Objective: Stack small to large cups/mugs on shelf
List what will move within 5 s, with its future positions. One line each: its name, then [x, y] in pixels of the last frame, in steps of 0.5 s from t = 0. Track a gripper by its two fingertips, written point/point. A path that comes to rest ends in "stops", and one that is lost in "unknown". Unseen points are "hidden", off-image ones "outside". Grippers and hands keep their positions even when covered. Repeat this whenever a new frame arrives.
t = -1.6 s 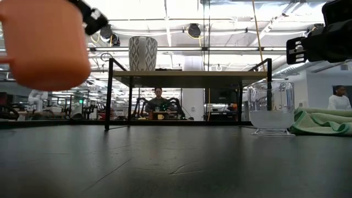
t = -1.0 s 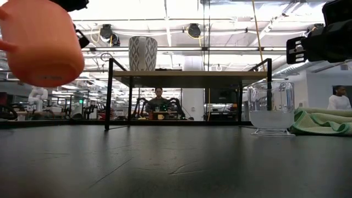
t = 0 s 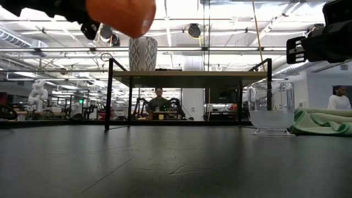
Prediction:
orange mug: [121, 7] [150, 2] [168, 1] [172, 3] [177, 9] [180, 17] [184, 24] [181, 35] [177, 47] [176, 53] [173, 54]
left gripper: [114, 7]/[115, 11] [142, 3]/[141, 7] [160, 2]/[158, 4] [165, 4]/[162, 6] [170, 8]/[167, 11] [174, 16]/[170, 18] [177, 23]/[174, 26] [175, 33]/[172, 35] [172, 44]/[168, 45] [171, 50]/[167, 51] [168, 50]/[164, 51]

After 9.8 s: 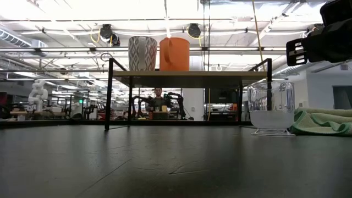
left gripper: outside outside outside [83, 4]/[79, 6] [86, 1]/[81, 3] [86, 17]/[81, 19] [85, 42]/[80, 43] [84, 54]/[80, 55] stops
right gripper: [301, 44]/[306, 44] [301, 44]/[306, 44] [301, 44]/[306, 44] [301, 45]/[306, 45] [301, 45]/[306, 45] [301, 44]/[306, 44] [301, 44]/[306, 44] [299, 32]/[304, 32] [285, 16]/[291, 16] [265, 27]/[272, 27] [265, 44]/[271, 44]

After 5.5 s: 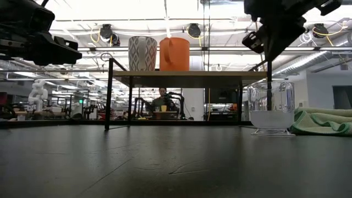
clear glass mug: [272, 108] [272, 108] [272, 108] [272, 108] [272, 108] [272, 108] [272, 108] [272, 108] [272, 106] [269, 84] [272, 66]
right gripper: [265, 61]/[271, 62] [262, 67]/[266, 68] [258, 72]/[262, 74] [256, 79]/[261, 81] [253, 86]/[260, 89] [251, 93]/[259, 96] [252, 95]/[260, 97] [253, 97]/[263, 97] [253, 96]/[259, 97] [251, 77]/[255, 78] [257, 60]/[262, 61]

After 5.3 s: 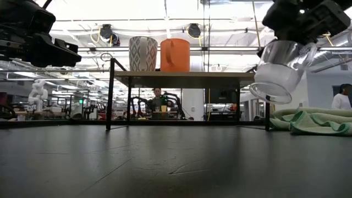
clear glass mug: [281, 71] [281, 75] [269, 58] [244, 23] [236, 35] [229, 47] [230, 55] [233, 56] [233, 56] [235, 55] [232, 56]
right gripper: [269, 62]/[273, 63] [273, 65]/[277, 66] [266, 48]/[270, 49] [245, 15]/[248, 16] [233, 28]/[237, 29] [222, 41]/[225, 42] [223, 49]/[226, 50] [226, 51]/[229, 51] [225, 50]/[228, 51] [227, 50]/[230, 52] [224, 53]/[228, 54]

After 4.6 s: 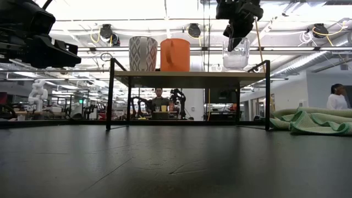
left gripper: [81, 60]/[76, 60] [80, 61]/[76, 61] [80, 61]/[76, 61] [80, 61]/[76, 61] [81, 61]/[77, 60] [83, 58]/[78, 58] [84, 55]/[80, 55] [85, 50]/[81, 51] [84, 47]/[79, 48] [81, 45]/[77, 46] [83, 42]/[78, 44]
right gripper: [228, 51]/[231, 52] [223, 54]/[227, 55] [221, 53]/[225, 54] [222, 44]/[226, 45] [223, 25]/[227, 26] outside [282, 0]/[287, 0] [295, 4]/[301, 4] [301, 18]/[306, 17] [303, 33]/[308, 32] [289, 40]/[294, 39]

